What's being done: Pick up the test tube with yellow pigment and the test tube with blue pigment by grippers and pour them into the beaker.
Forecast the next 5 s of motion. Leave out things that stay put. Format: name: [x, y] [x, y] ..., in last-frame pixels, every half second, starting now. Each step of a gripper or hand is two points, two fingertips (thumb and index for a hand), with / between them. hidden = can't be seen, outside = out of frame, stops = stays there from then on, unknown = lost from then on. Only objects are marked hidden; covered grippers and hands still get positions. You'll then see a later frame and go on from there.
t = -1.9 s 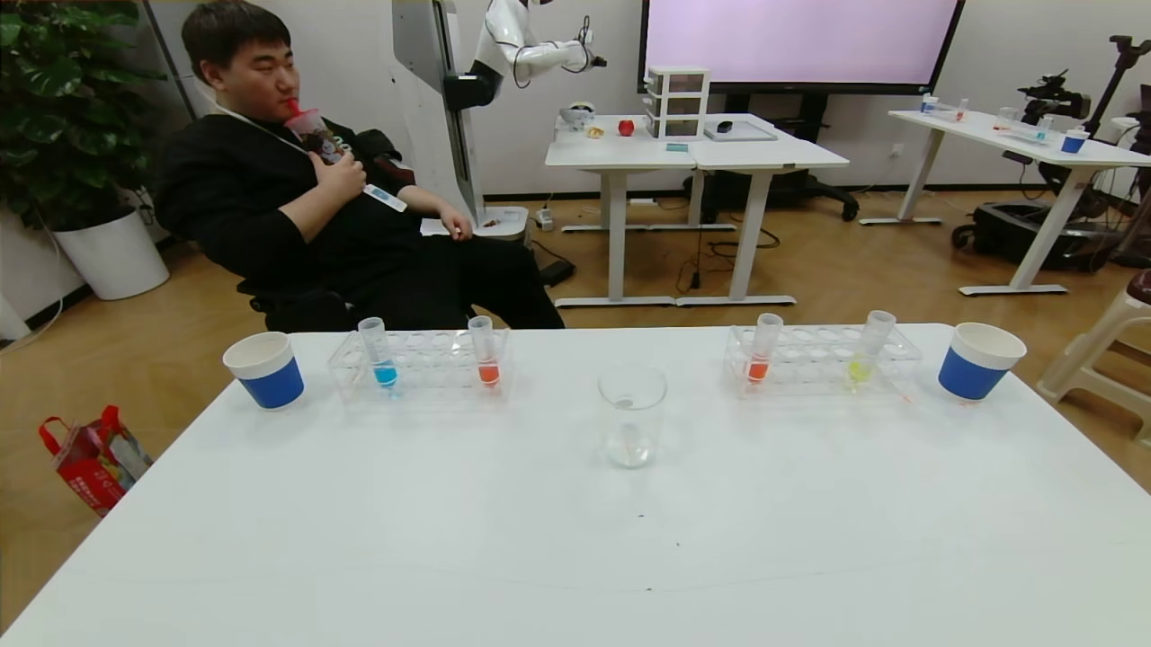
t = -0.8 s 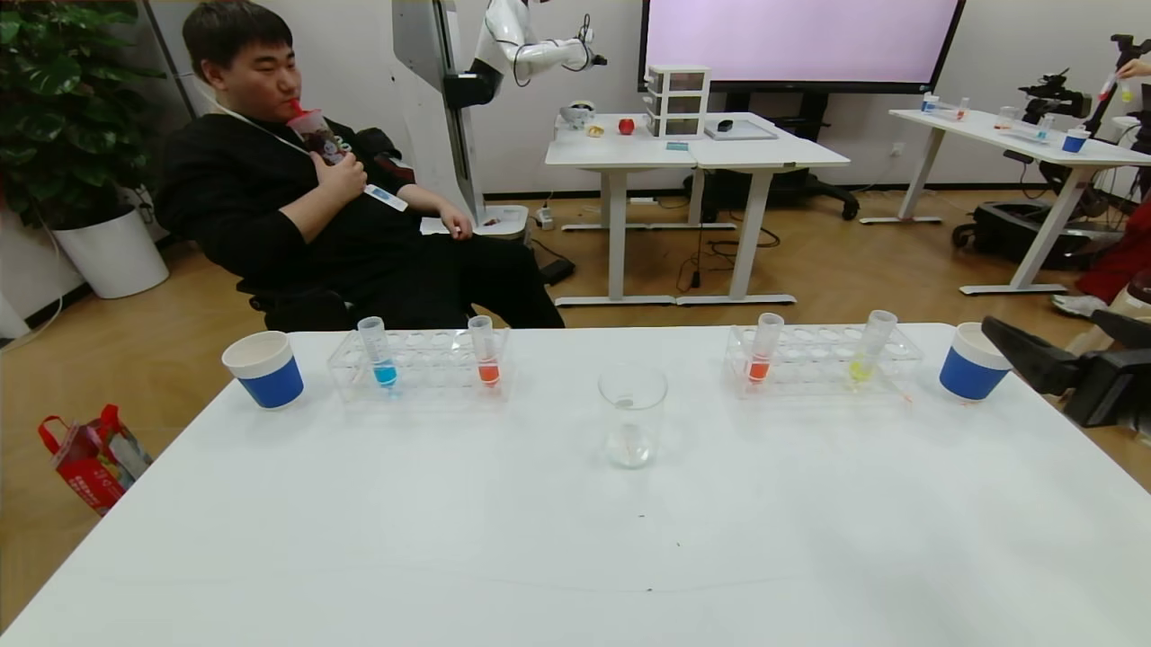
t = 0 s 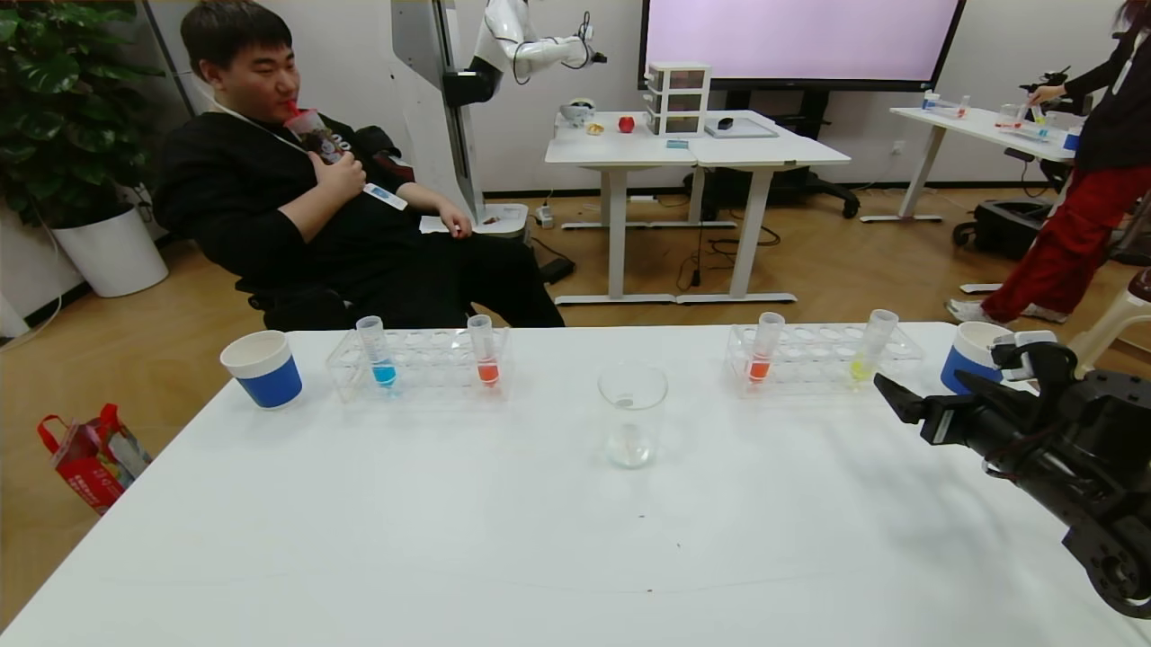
test tube with yellow pigment: [870, 349] [870, 349] [870, 349] [870, 349] [877, 336] [876, 294] [813, 256] [712, 258] [678, 286] [670, 305] [661, 315]
right gripper: [876, 376]/[957, 372] [854, 350]/[929, 344] [833, 323]/[901, 316] [856, 318]/[894, 320] [865, 306]/[901, 309] [862, 263]/[901, 265] [796, 227]/[836, 225] [691, 238]/[726, 221] [653, 280]/[677, 254] [644, 307]/[661, 279] [635, 322]/[648, 292]

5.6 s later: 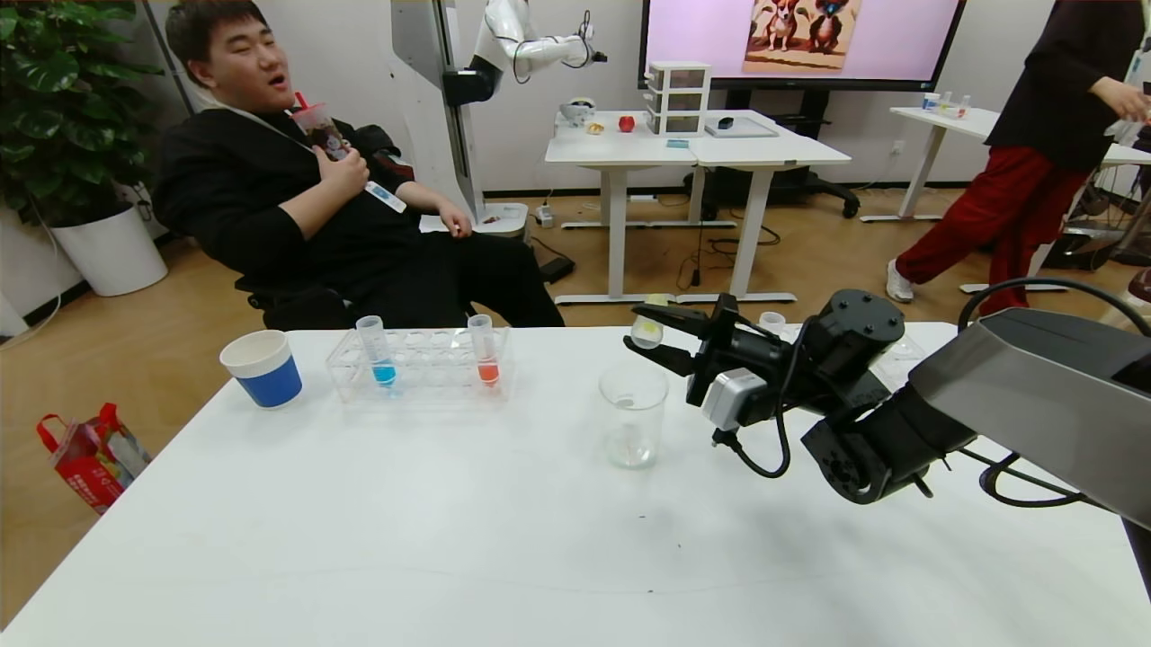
test tube with yellow pigment: [649, 327] [655, 309] [658, 306] [653, 313] [652, 317] [654, 299] [669, 264] [723, 282] [788, 287] [859, 273] [923, 270]
right gripper: [624, 340]/[633, 307] [629, 328]/[637, 298] [633, 327]/[638, 299] [628, 338]/[631, 311] [627, 346]/[626, 318] [631, 328]/[628, 300] [643, 281]/[650, 245] [701, 266]/[729, 249] [769, 255]/[809, 251] [841, 240]/[884, 239] [908, 238]/[950, 238]
hand on the right: [466, 219]/[469, 234] [468, 218]/[471, 232] [459, 219]/[465, 231] [437, 225]/[449, 234] [432, 226]/[443, 233] stops

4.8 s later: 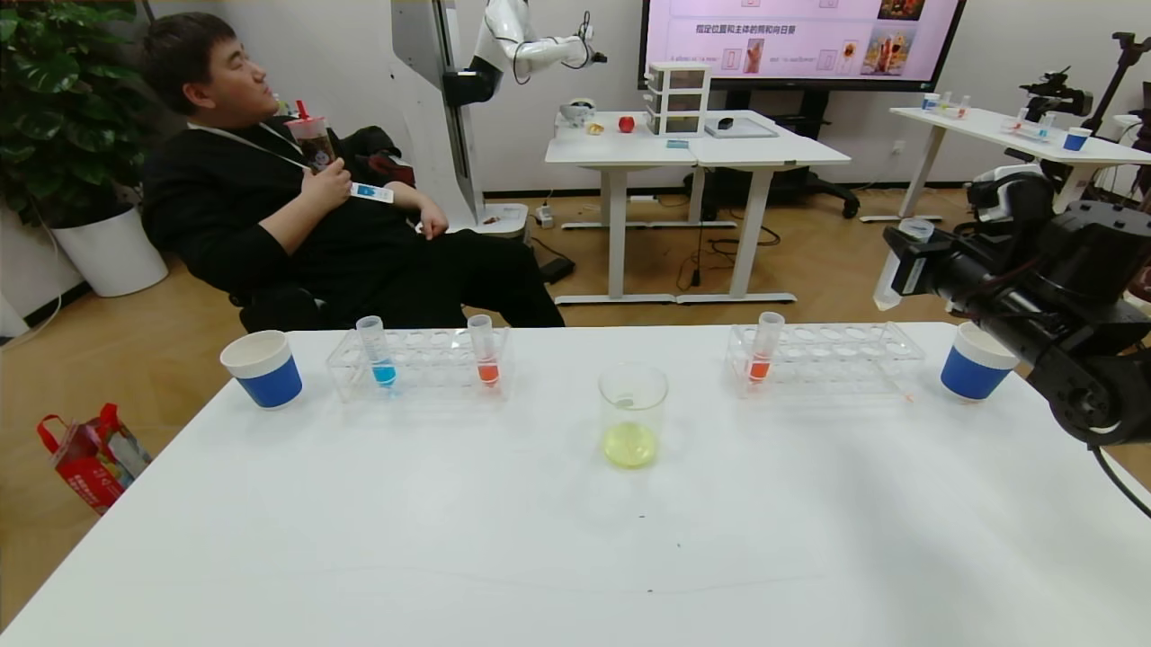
test tube with yellow pigment: [901, 264] [955, 280] [999, 297] [982, 328] [969, 349] stops
plastic drink cup with red straw: [317, 153] [317, 151] [316, 145] [313, 113] [306, 129] [306, 133] [304, 138] [302, 142] stops
right gripper: [885, 232]/[928, 232] [943, 246]/[984, 248] [990, 262]/[1030, 266] [970, 288]/[1013, 294] [950, 284]/[1030, 295] [901, 257]/[987, 256] [886, 189]/[981, 181] [930, 97]/[1043, 86] outside outside outside
hand on the left: [302, 167]/[342, 158] [303, 166]/[341, 156] [302, 160]/[339, 152] [291, 120]/[331, 131] [291, 144]/[327, 138] [293, 145]/[329, 142] [294, 151]/[326, 142] stops

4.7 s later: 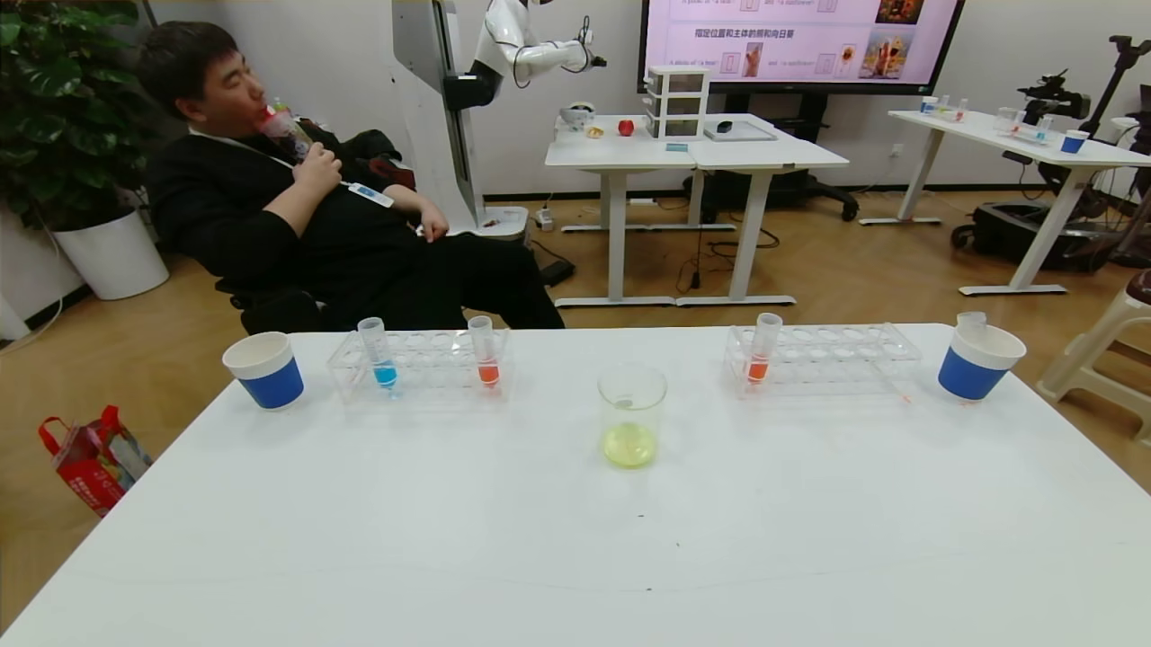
plastic drink cup with red straw: [300, 147] [300, 147] [302, 146] [319, 143] stops
left gripper: outside outside outside outside outside [64, 320]/[200, 332] [250, 315]/[349, 320] [299, 353]/[388, 357] [326, 342]/[409, 342] [338, 332]/[418, 331] [349, 331]/[404, 328]
hand on the left: [297, 158]/[320, 144] [297, 158]/[320, 144] [297, 158]/[324, 144] [306, 155]/[340, 150] stops

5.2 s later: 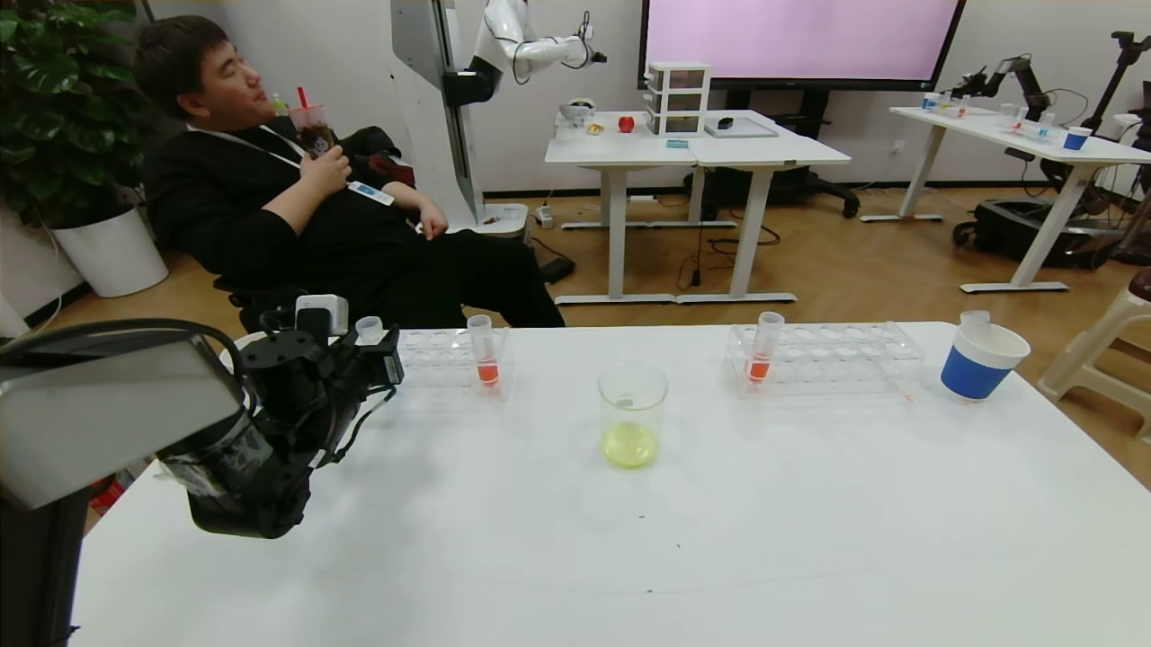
test tube with blue pigment: [378, 354] [378, 354] [375, 335] [371, 312] [401, 283] [525, 266] [584, 282] [601, 307] [611, 325] stops
plastic drink cup with red straw: [318, 140] [341, 145] stops
left gripper: [354, 331]/[396, 327] [356, 331]/[390, 329] [352, 312]/[386, 309] [346, 289]/[382, 285] [377, 255]/[414, 253] [505, 230]/[543, 238] [575, 248]/[606, 271] [603, 287]/[626, 315] [622, 309]/[635, 341] [630, 318]/[631, 352] [633, 317]/[632, 349]
hand on the left: [304, 153]/[340, 147] [322, 151]/[359, 155] stops

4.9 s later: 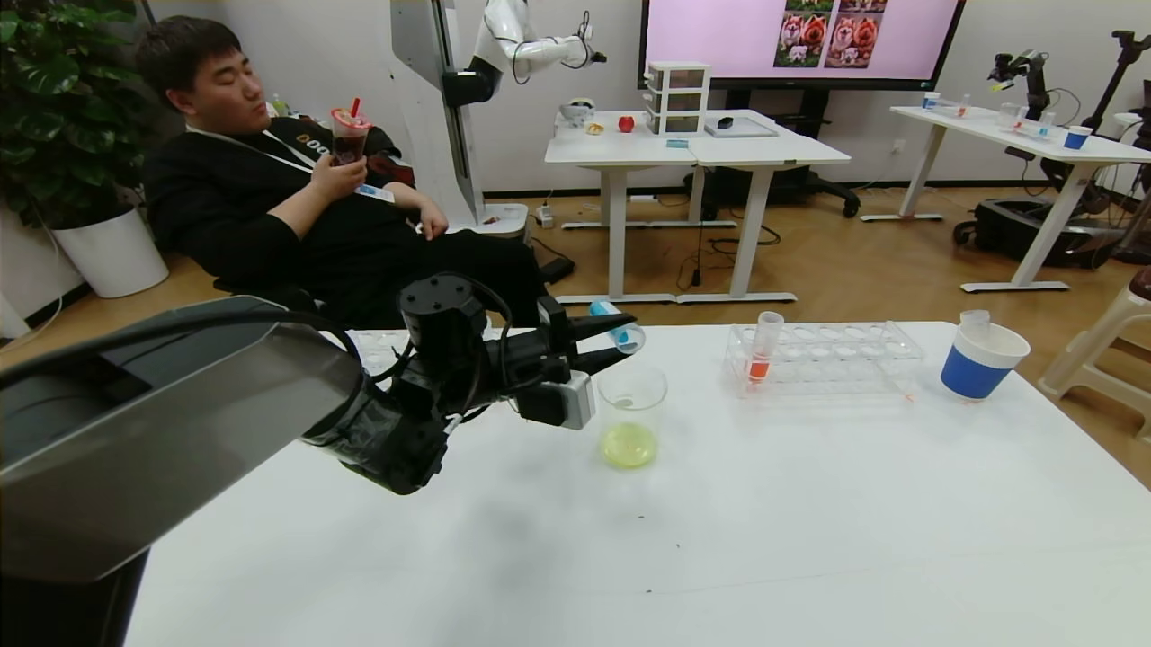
test tube with blue pigment: [617, 327] [600, 315] [598, 310] [599, 306] [607, 309] [606, 310] [552, 290] [518, 302] [415, 286] [263, 274] [239, 286]
plastic drink cup with red straw: [349, 146] [349, 146] [359, 150] [366, 154] [361, 153] [348, 153] [341, 153] [362, 143] [392, 108] [388, 112] [357, 103]
left gripper: [635, 318]/[635, 350] [618, 310]/[616, 340] [617, 307]/[614, 337] [619, 307]/[614, 335] [630, 313]/[622, 340] [623, 305]/[621, 333] [543, 258]/[573, 272] [496, 265]/[536, 265] [387, 251]/[427, 251] [232, 242]/[272, 240] [207, 255]/[246, 253]
hand on the left: [327, 153]/[365, 158] [329, 154]/[367, 158] [339, 156]/[375, 164] [347, 158]/[381, 169] [342, 157]/[377, 167] [330, 154]/[368, 161] [328, 161]/[364, 157] [339, 178]/[376, 187] [356, 254]/[381, 269] [378, 268]/[391, 279] [379, 268]/[392, 279]
hand on the right: [424, 228]/[437, 234] [424, 228]/[437, 234] [424, 228]/[437, 234] [424, 228]/[437, 234] [424, 228]/[437, 234] [414, 214]/[426, 221] [361, 146]/[369, 159] [343, 130]/[358, 126] [374, 93]/[402, 80] [368, 95]/[392, 83] [345, 87]/[349, 73]

